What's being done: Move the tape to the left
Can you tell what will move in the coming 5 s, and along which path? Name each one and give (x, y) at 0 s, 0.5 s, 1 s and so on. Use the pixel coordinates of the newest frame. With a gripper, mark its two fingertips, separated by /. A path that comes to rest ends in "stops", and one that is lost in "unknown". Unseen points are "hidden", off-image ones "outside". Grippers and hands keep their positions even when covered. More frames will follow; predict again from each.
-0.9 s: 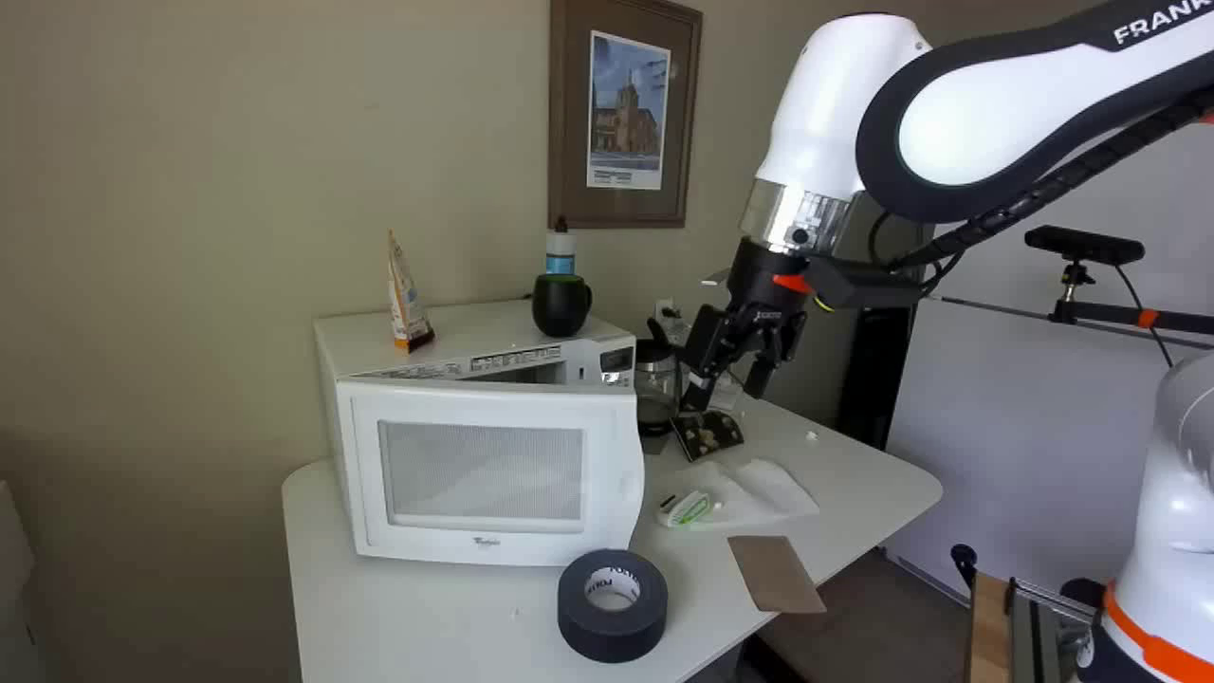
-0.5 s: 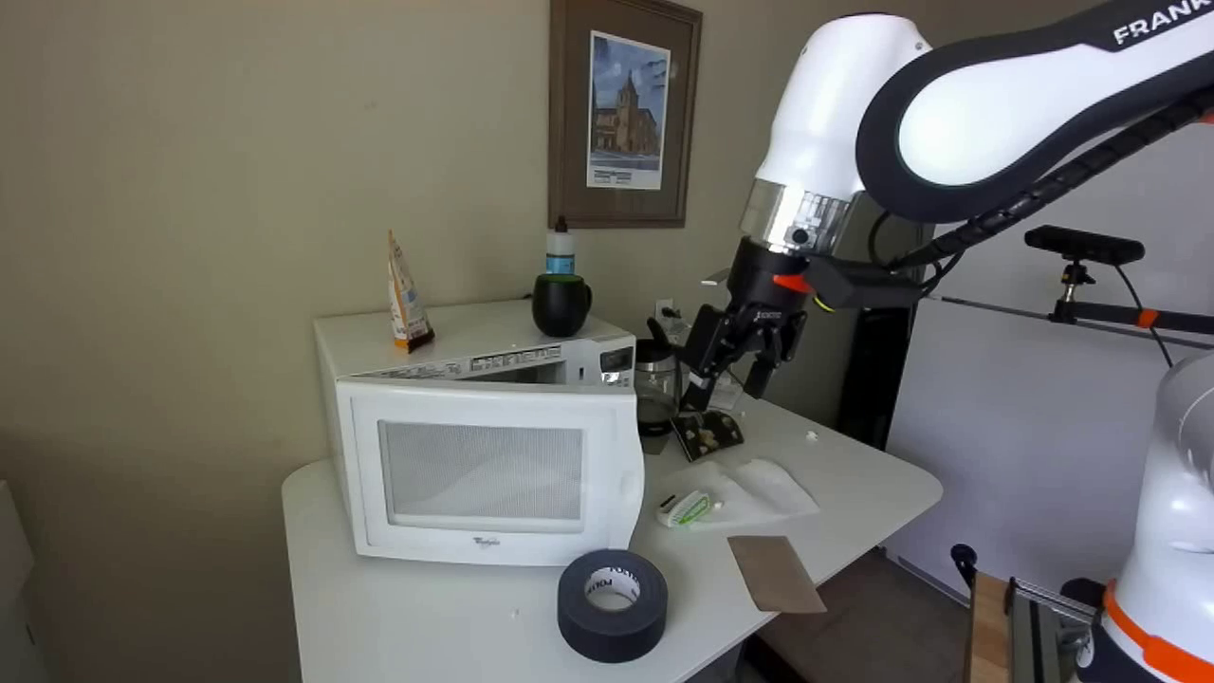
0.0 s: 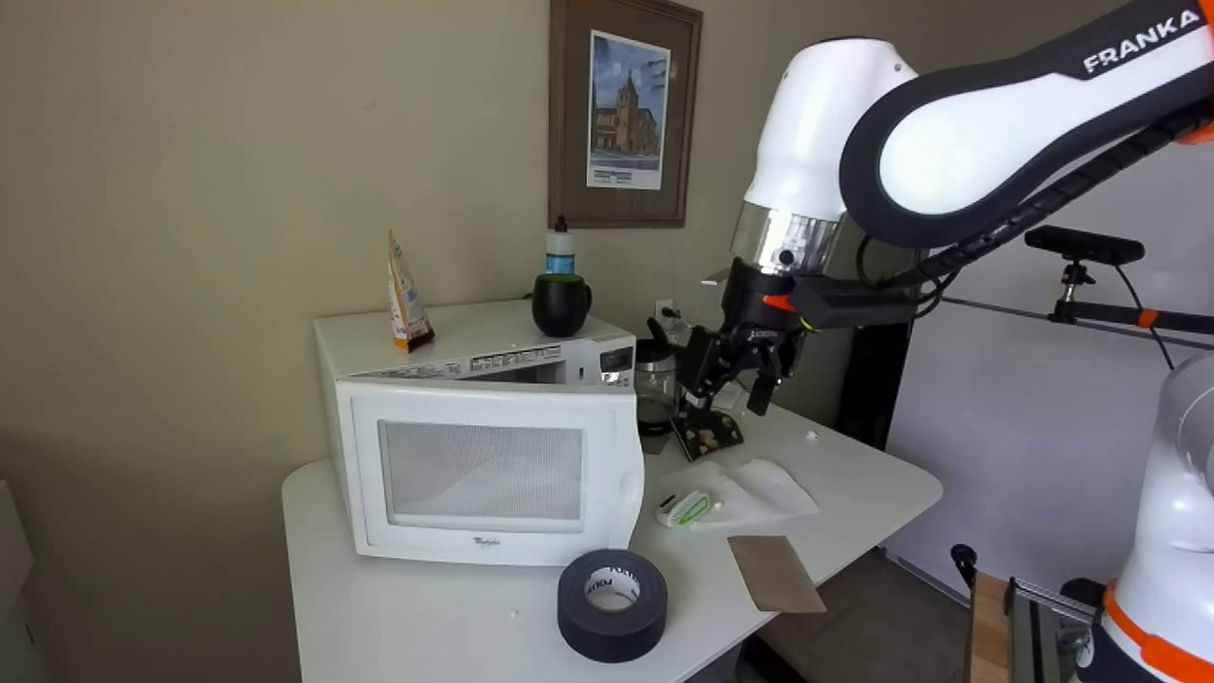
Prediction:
dark gray duct tape roll: (611, 605) (611, 605) (611, 605) (611, 605) (611, 605) (611, 605) (611, 605) (611, 605) (601, 608) (580, 628) (513, 650)
gripper: (753, 412)/(698, 426) (722, 493)/(657, 503) (711, 509)/(648, 514) (705, 507)/(642, 511) (684, 527)/(622, 529) (667, 558)/(607, 563) (675, 575)/(616, 584) (683, 584)/(626, 597) (654, 606)/(626, 612) (637, 622)/(608, 631) (576, 644)/(544, 657)

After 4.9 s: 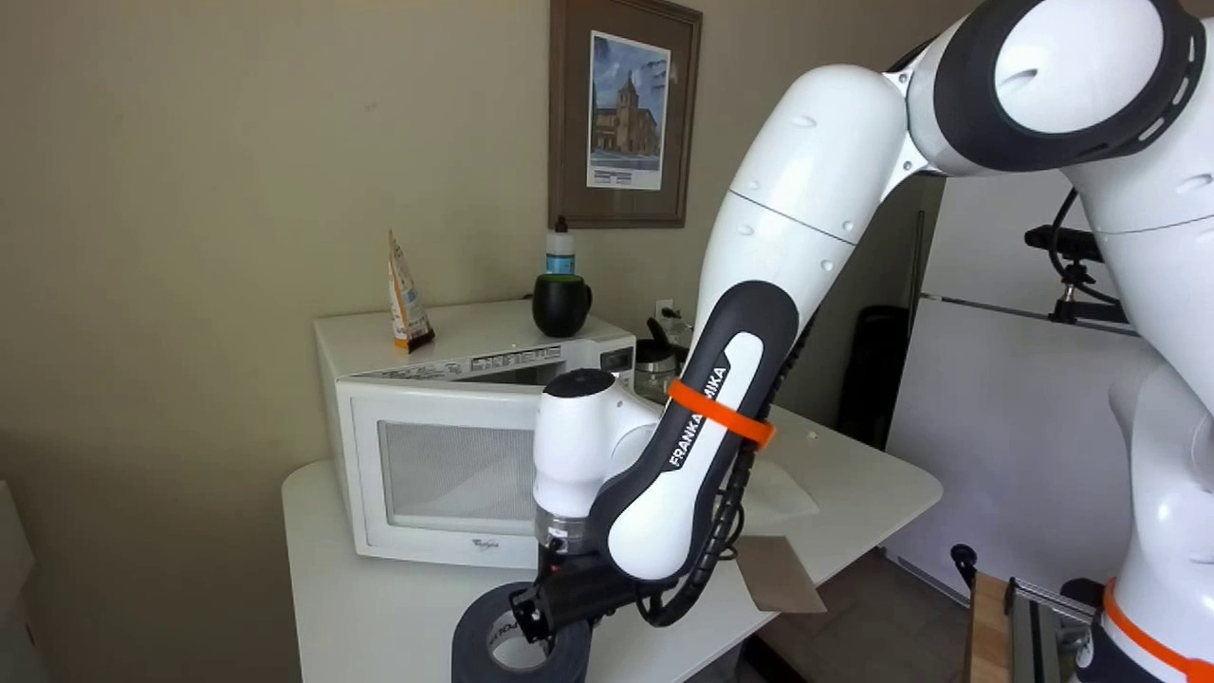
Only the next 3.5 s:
dark gray duct tape roll: (520, 647) (466, 670) (444, 679) (430, 681) stops
gripper: (584, 641)/(553, 654) (539, 658)/(503, 675) outside outside outside (493, 656)/outside (565, 573)/(486, 598) (668, 508)/(602, 536)

